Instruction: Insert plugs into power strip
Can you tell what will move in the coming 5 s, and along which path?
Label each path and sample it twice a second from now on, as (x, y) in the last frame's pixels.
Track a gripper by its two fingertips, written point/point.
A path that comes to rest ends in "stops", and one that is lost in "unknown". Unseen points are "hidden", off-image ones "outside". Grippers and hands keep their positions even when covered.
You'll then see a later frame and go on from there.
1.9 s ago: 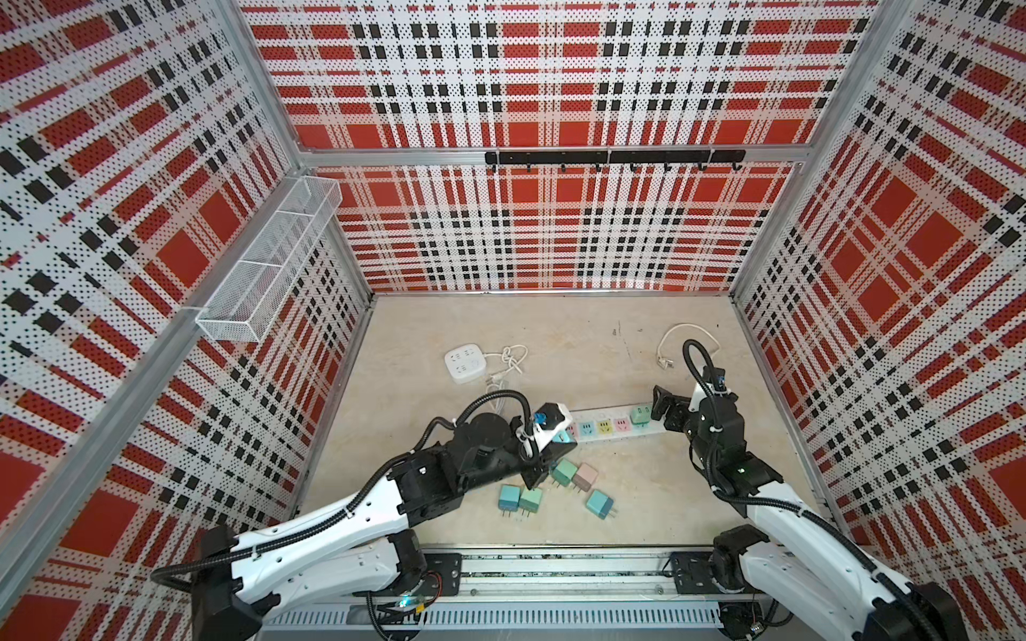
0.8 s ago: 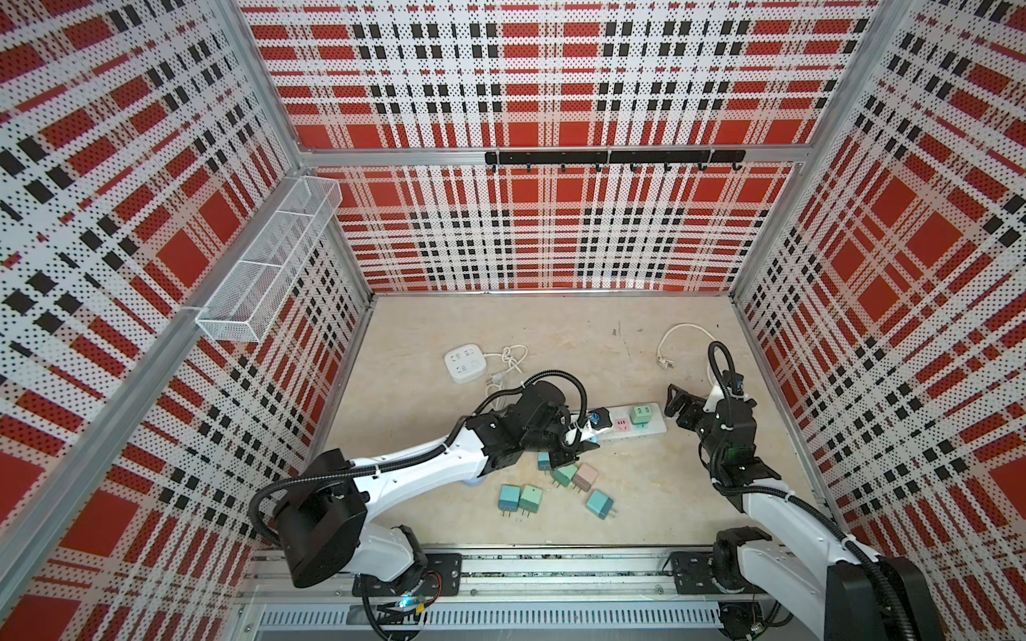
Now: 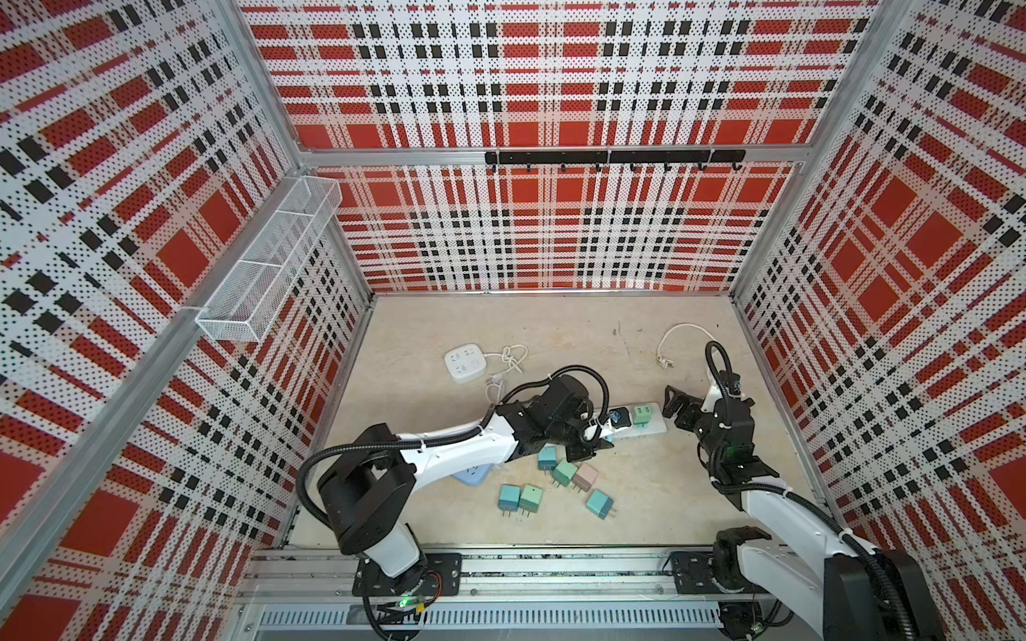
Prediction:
robot's left gripper: (610, 433)/(612, 447) (613, 434)/(615, 447) (625, 418)/(627, 430) (625, 413)/(627, 424) (631, 410)/(634, 421) stops

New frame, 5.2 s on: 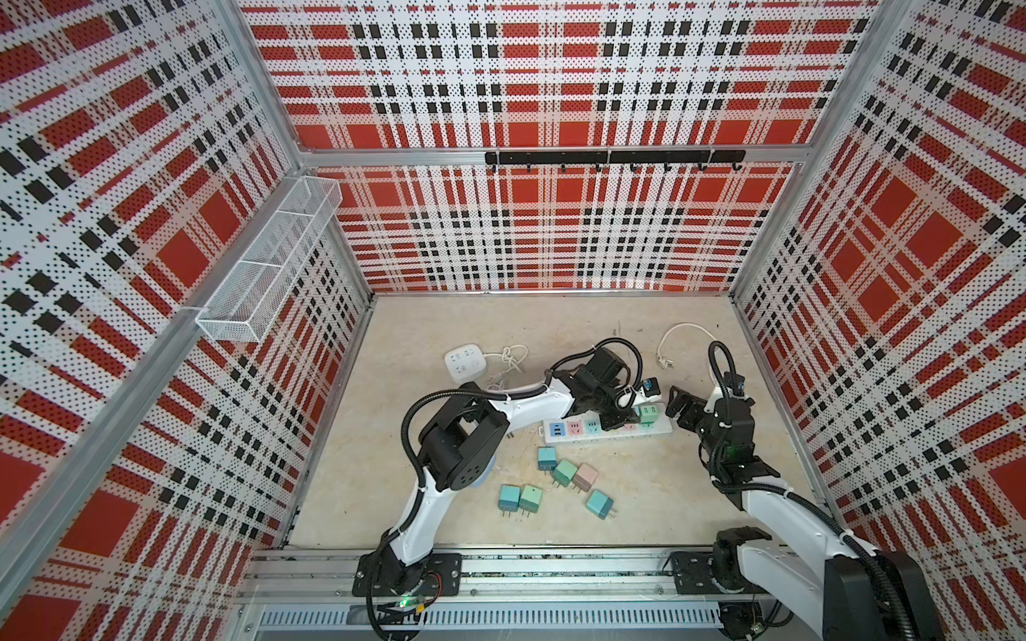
robot's left gripper: (636, 410)/(639, 421) (636, 411)/(639, 422) (634, 419)/(636, 430) (628, 417)/(633, 437) (614, 391)/(629, 435) (497, 394)/(533, 408) (476, 422)/(514, 433) (479, 429)/(517, 446) stops
robot's right gripper: (673, 388)/(709, 402) (673, 388)/(709, 402) (674, 387)/(709, 402) (676, 387)/(712, 401) (674, 380)/(711, 393) (592, 436)/(625, 424) (588, 488)/(619, 470) (585, 510)/(612, 492) (579, 525)/(603, 506) (579, 518)/(603, 501) (582, 511)/(596, 500)

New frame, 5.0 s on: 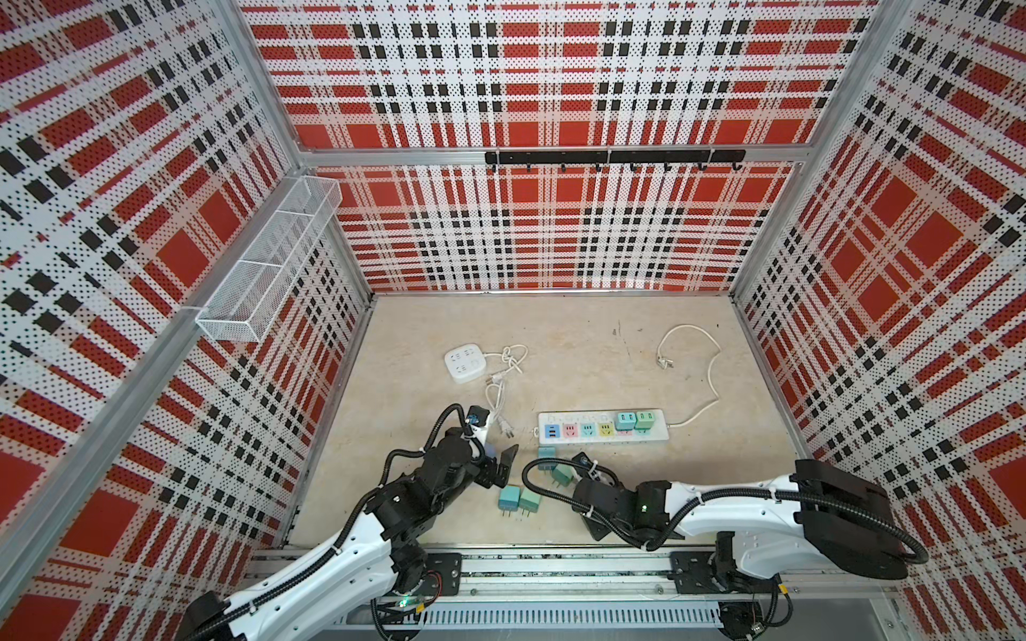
teal plug: hidden (588, 478) (583, 455) (582, 454) (582, 455) (580, 457) (577, 458) (554, 440) (548, 434) hidden hidden
robot's left gripper: (478, 430)/(517, 448) (473, 423)/(508, 435) (522, 438)/(549, 461) (553, 446)/(580, 472) (566, 446)/(591, 471) (578, 447)/(595, 463) (580, 447)/(590, 455) (544, 422)/(554, 429) (557, 436)/(564, 448) (588, 428)/(593, 441) (595, 424)/(599, 436)
robot's right gripper: (582, 511)/(596, 500) (578, 478)/(593, 466) (574, 462)/(588, 446) (570, 461)/(584, 444) (570, 467)/(582, 449) (568, 471)/(580, 452) (564, 475)/(591, 436) (583, 459)/(618, 429) (644, 409)/(666, 409) (638, 409)/(651, 410) (637, 406)/(645, 407)

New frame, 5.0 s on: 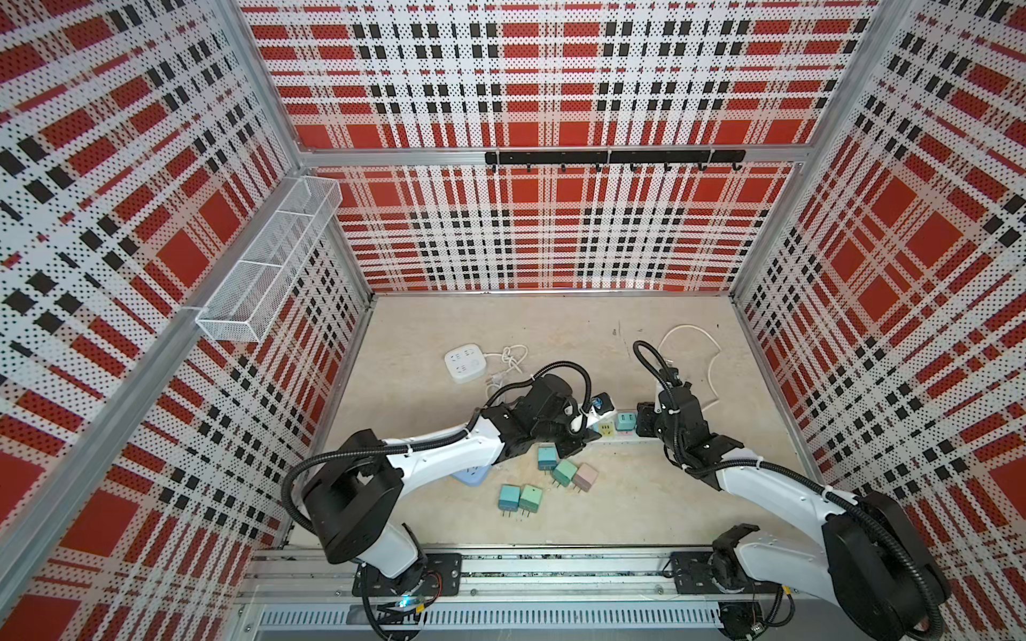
robot's left gripper: (595, 424)/(599, 436) (609, 418)/(613, 430) (613, 415)/(616, 426) (613, 417)/(616, 429) (615, 413)/(618, 425) (615, 413)/(618, 424) (614, 420)/(616, 431) (614, 420)/(616, 431) (607, 407)/(618, 446) (555, 390)/(585, 424) (494, 427)/(530, 435)
robot's right gripper: (637, 406)/(645, 407) (633, 406)/(638, 406) (665, 396)/(678, 398) (676, 405)/(693, 410) (674, 405)/(692, 410) (674, 405)/(691, 409) (673, 405)/(690, 409) (673, 405)/(690, 409) (670, 404)/(691, 409) (626, 419)/(647, 416) (593, 453)/(614, 446)

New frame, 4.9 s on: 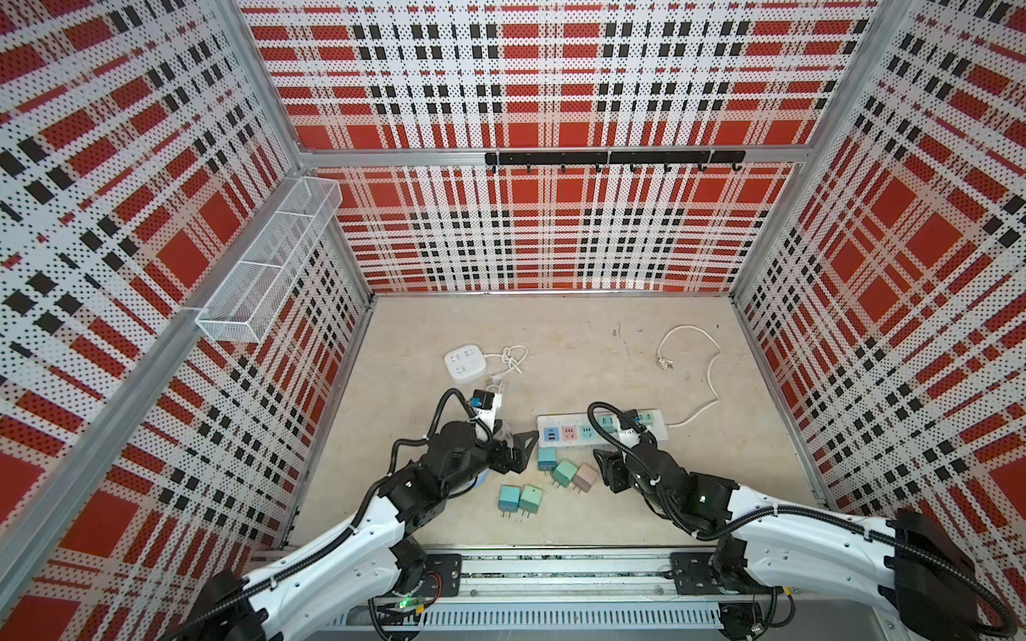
robot's left gripper: (502, 421)/(537, 433) (478, 434)/(515, 432) (462, 432)/(499, 422) (469, 433)/(505, 427) (472, 431)/(509, 429) stops
robot's right gripper: (594, 451)/(615, 444) (585, 453)/(607, 447) (571, 467)/(594, 458) (575, 472)/(599, 463) (578, 473)/(603, 465) (594, 480)/(623, 470) (586, 486)/(618, 474) (585, 485)/(612, 475) (582, 487)/(612, 476) (594, 489)/(621, 480) (586, 484)/(607, 477)

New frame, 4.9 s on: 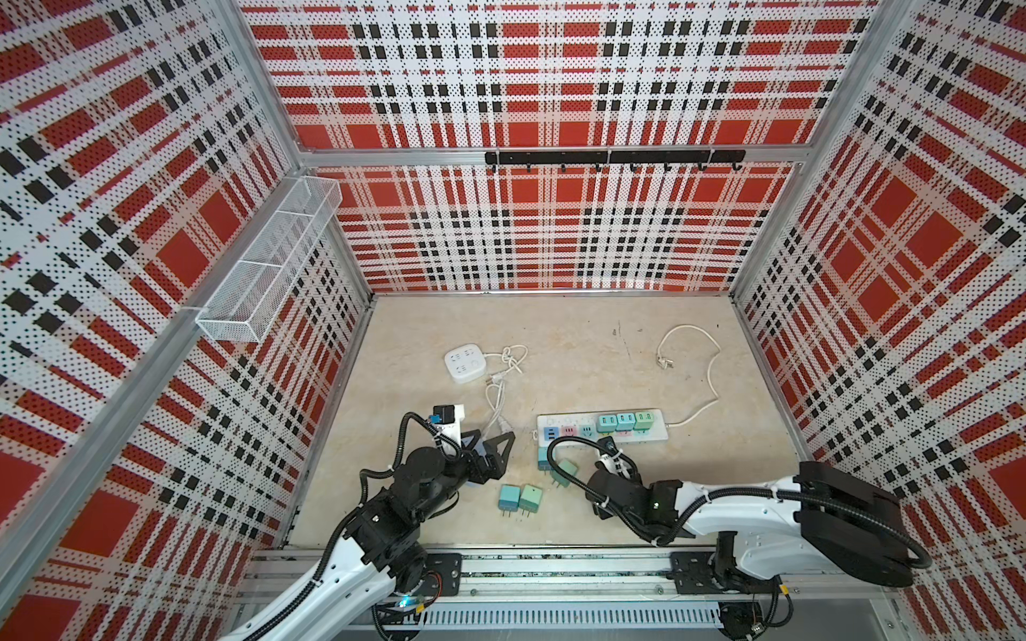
pink plug: hidden hidden hidden (598, 460) (590, 459) (583, 458) (583, 457) (537, 414) (542, 419) (557, 424) hidden
robot's left gripper: (480, 432)/(513, 435) (473, 429)/(506, 429) (505, 434)/(533, 444) (546, 441)/(573, 465) (555, 447)/(582, 472) (571, 447)/(595, 468) (588, 448)/(598, 457) (533, 400)/(544, 404) (539, 403)/(548, 413) (562, 409)/(569, 421) (573, 405)/(577, 418)
robot's right gripper: (589, 487)/(614, 479) (587, 484)/(604, 477) (584, 468)/(599, 456) (586, 465)/(599, 448) (577, 468)/(589, 448) (571, 469)/(582, 449) (572, 466)/(585, 445) (591, 432)/(626, 401) (637, 418)/(662, 400) (644, 419)/(672, 404) (646, 422)/(675, 407)

